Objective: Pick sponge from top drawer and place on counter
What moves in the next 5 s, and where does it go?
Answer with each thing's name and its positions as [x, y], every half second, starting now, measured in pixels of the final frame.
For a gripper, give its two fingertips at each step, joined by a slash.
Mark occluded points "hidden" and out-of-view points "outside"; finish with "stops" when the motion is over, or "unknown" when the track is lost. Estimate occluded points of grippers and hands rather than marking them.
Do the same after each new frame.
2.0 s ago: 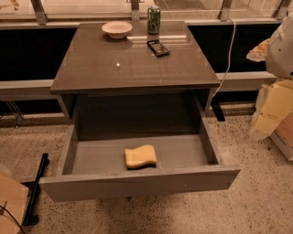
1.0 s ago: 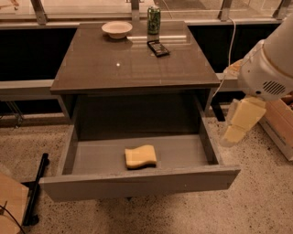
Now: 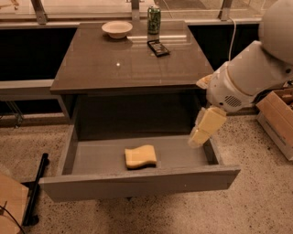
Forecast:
robot gripper with yellow fingers: [193, 145]/[197, 84] [177, 145]/[183, 91] [169, 146]/[175, 96] [164, 149]/[171, 102] [158, 154]/[168, 109] [153, 159]/[164, 117] [146, 161]/[159, 123] [140, 166]/[155, 129] [137, 168]/[153, 131] [136, 167]/[154, 129] [135, 170]/[152, 133]

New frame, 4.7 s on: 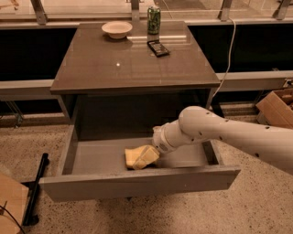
yellow sponge: [141, 157] [141, 157] [142, 154] [144, 150] [146, 146] [157, 140] [175, 125] [193, 107] [200, 89] [202, 83] [197, 76]
robot gripper with yellow fingers: [136, 168]/[153, 129] [134, 170]/[151, 134] [135, 166]/[148, 138] [137, 159]/[146, 138] [140, 154]/[147, 137] [152, 147]/[158, 129] [172, 132]/[175, 114] [190, 114]/[192, 96] [196, 95]/[197, 80] [198, 89]/[200, 74] [193, 82]/[195, 67]

